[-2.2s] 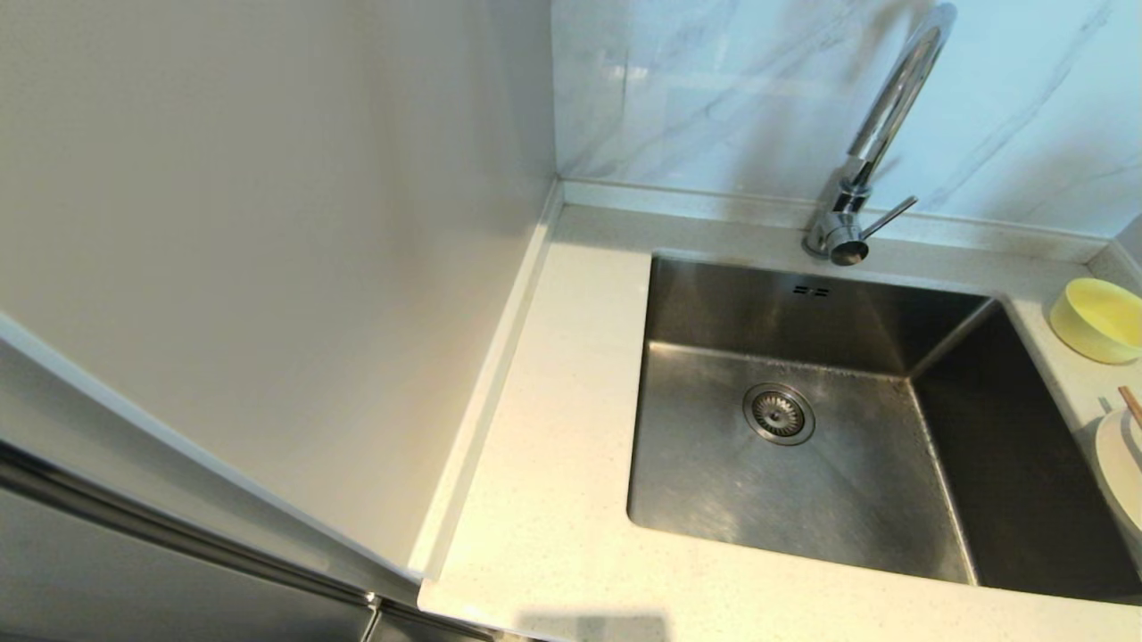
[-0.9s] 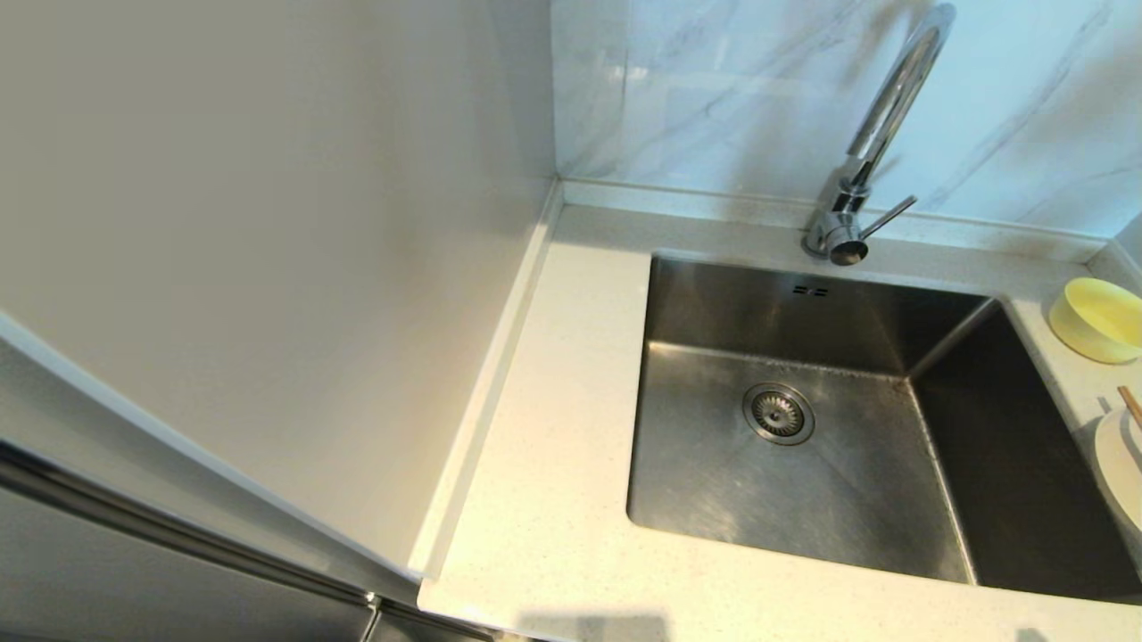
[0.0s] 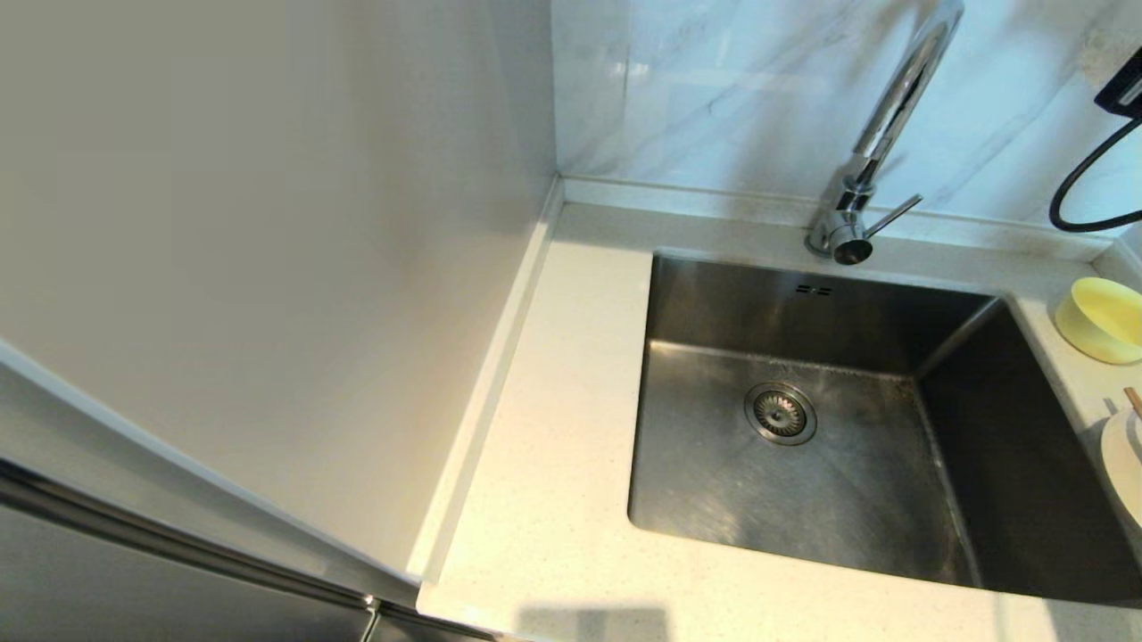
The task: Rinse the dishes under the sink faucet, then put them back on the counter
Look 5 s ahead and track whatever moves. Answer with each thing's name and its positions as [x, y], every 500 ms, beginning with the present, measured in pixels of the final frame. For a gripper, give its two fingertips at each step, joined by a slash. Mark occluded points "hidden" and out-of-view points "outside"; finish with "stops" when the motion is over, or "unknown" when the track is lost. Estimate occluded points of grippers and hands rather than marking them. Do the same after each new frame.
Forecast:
robot's right gripper: [1098, 49]/[1100, 50] [1038, 138]/[1040, 139] [980, 168]/[982, 169] [958, 172]/[959, 172] [926, 177]/[928, 178] [915, 188]/[917, 188] [913, 208]/[915, 209] [934, 205]/[935, 205] [1082, 137]/[1084, 137] outside outside

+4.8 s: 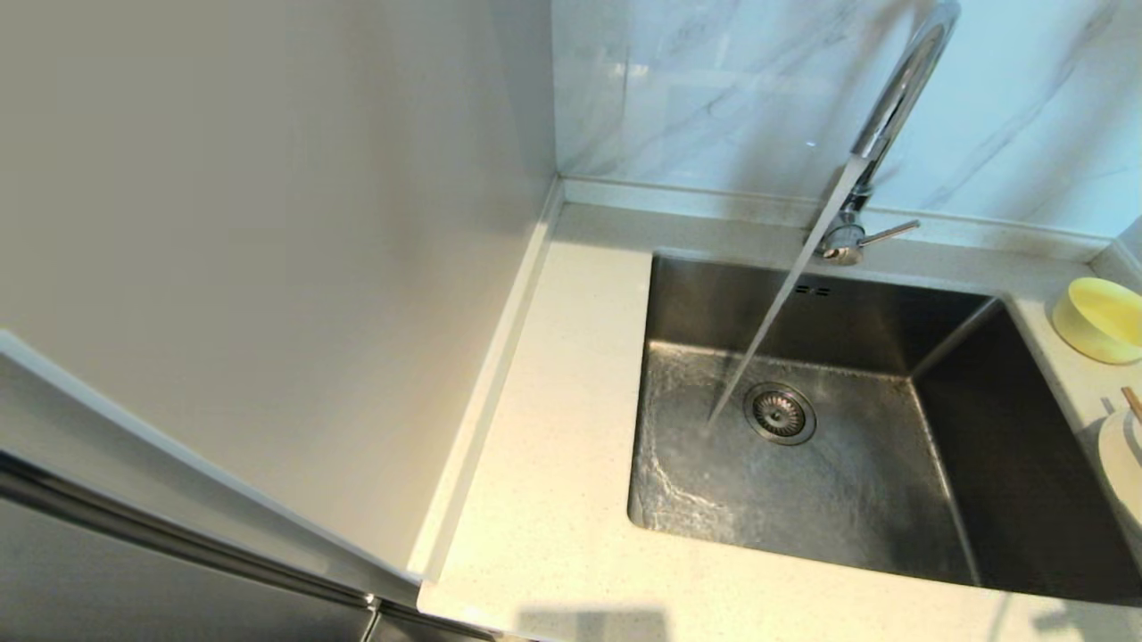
robot's right gripper: outside outside outside outside outside outside [1134, 285]/outside [1056, 308]/outside [1031, 331]/[1120, 317] [1039, 340]/[1101, 330] [1071, 333]/[1073, 332]

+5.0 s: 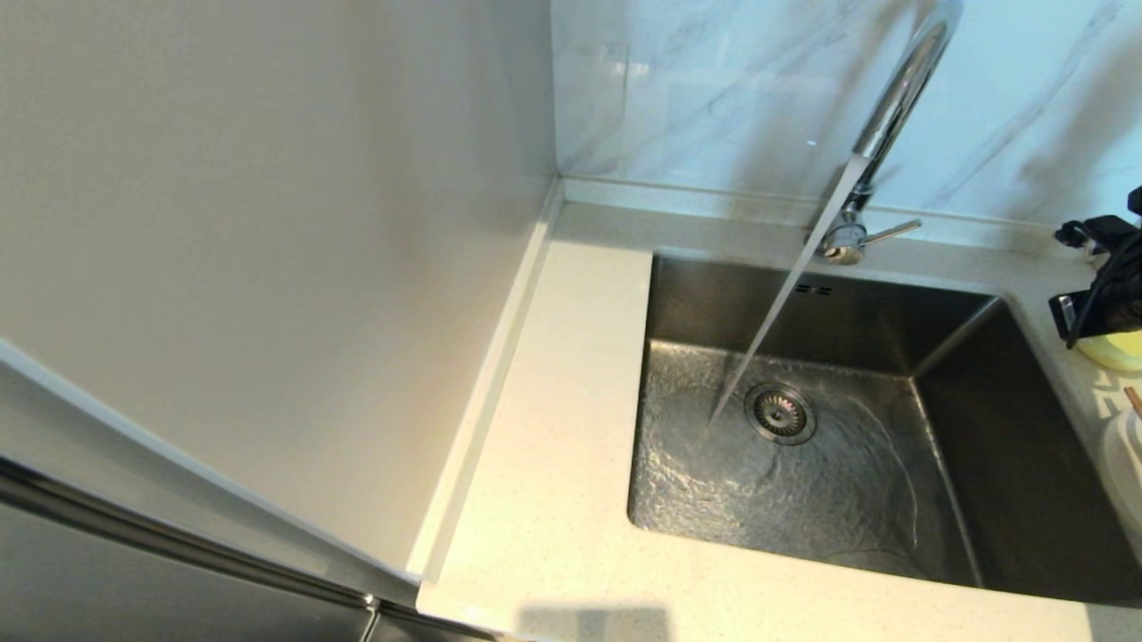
yellow bowl: [1115, 328] [1119, 300] [1086, 336] [1010, 330] [935, 308] [876, 276] [853, 271] [841, 269] [880, 295] [967, 345] [1061, 300]
robot's right gripper: [1071, 333]/[1073, 332] [1069, 301]/[1071, 301] [1047, 324]/[1049, 325] [988, 341]/[988, 342] [913, 263]/[913, 265] [861, 233]/[861, 234] [836, 228]/[837, 230] [834, 225]/[834, 227] [852, 247]/[853, 248] [942, 320]/[944, 320] [981, 315]/[983, 314]

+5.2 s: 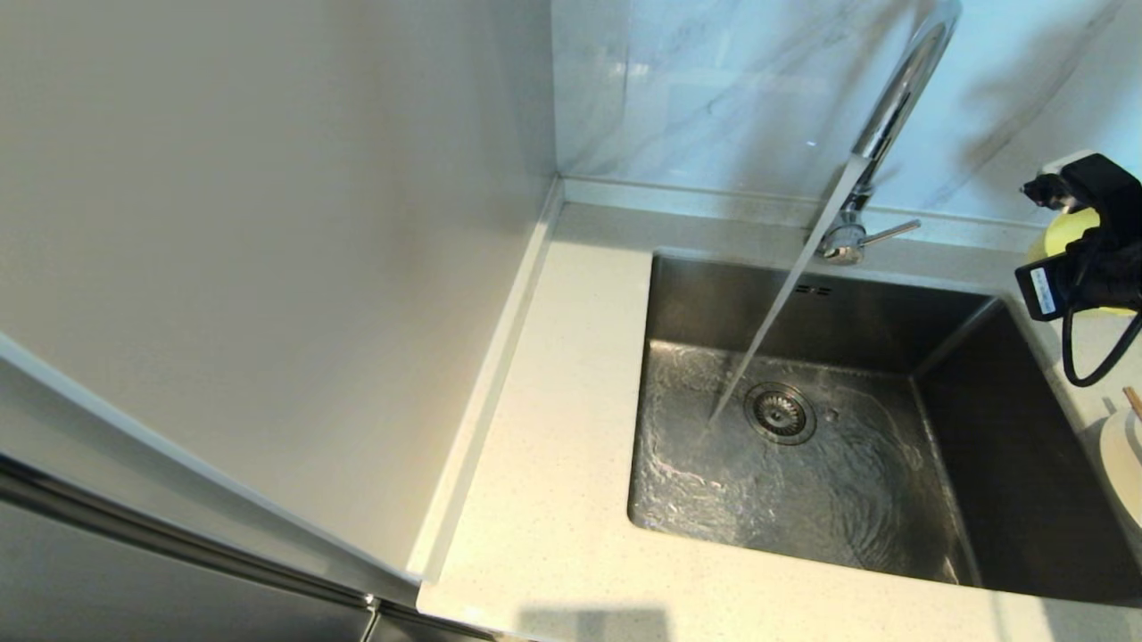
yellow bowl: [1097, 262] [1089, 277] [1082, 294] [1078, 303] stops
robot's right gripper: [1029, 281]/[1031, 280] [1042, 281]/[1044, 281] [1039, 311]/[1041, 310] [1021, 317]/[1064, 305] [1026, 295]/[1104, 277] [1049, 266]/outside [1119, 311]/outside [1133, 313]/[1136, 313] [1084, 364]/[1086, 364] [1018, 346]/[1020, 346] [928, 307]/[930, 307]

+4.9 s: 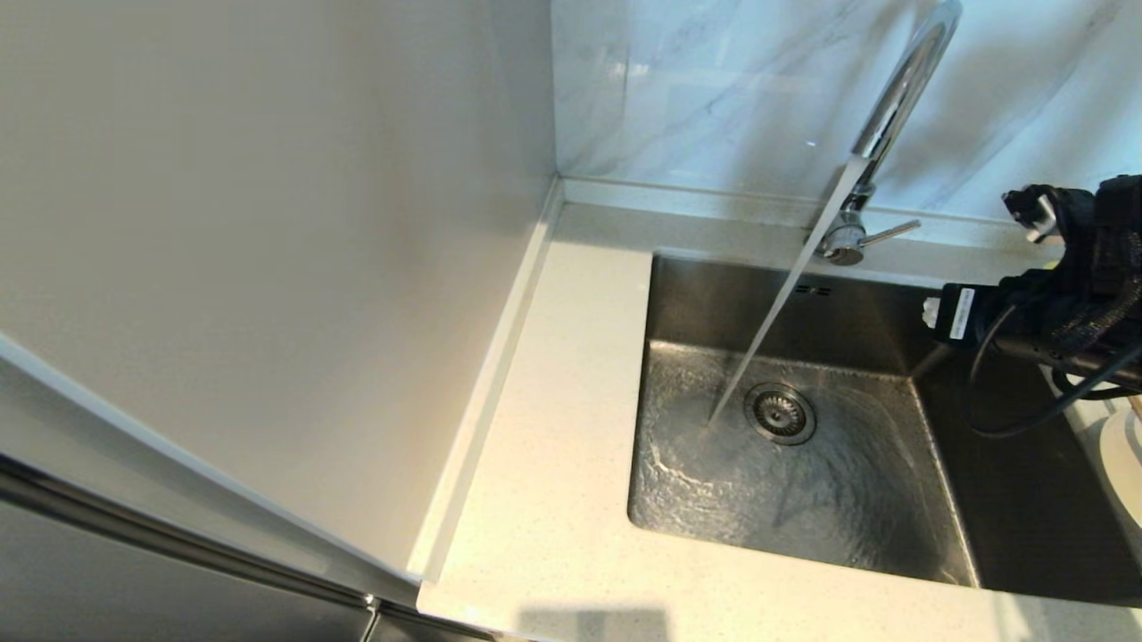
robot's right gripper: [932, 313]/[934, 313] [915, 298]/[917, 299] [906, 284]/[909, 285] [981, 338]/[983, 338] [1117, 363]/[1127, 363] outside outside [1129, 470]/outside outside outside outside

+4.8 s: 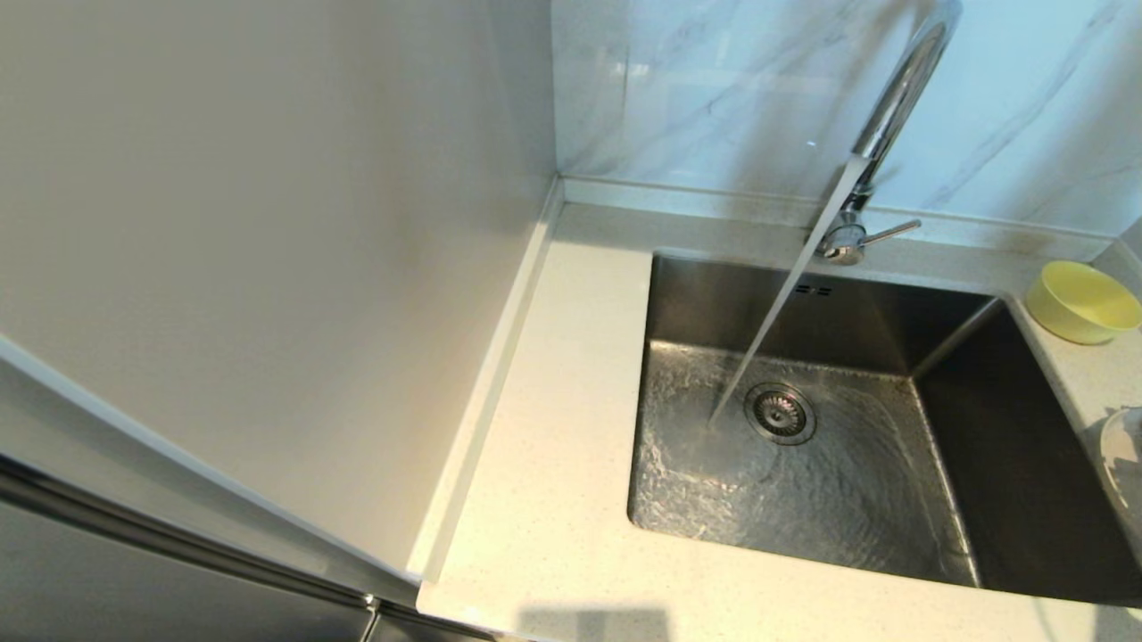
wooden chopsticks: hidden hidden [1101, 385] [983, 369] [904, 359] [876, 360] [866, 360] [856, 357] [850, 356] [864, 366] [901, 394]
robot's right gripper: outside outside [1069, 370]/[1083, 369] [935, 352]/[947, 349] [872, 340]/[883, 337] [846, 340]/[856, 337] [838, 338]/[849, 335] [829, 334]/[839, 331] [822, 332]/[833, 329] [823, 336]/[834, 333] [904, 362]/[916, 360]

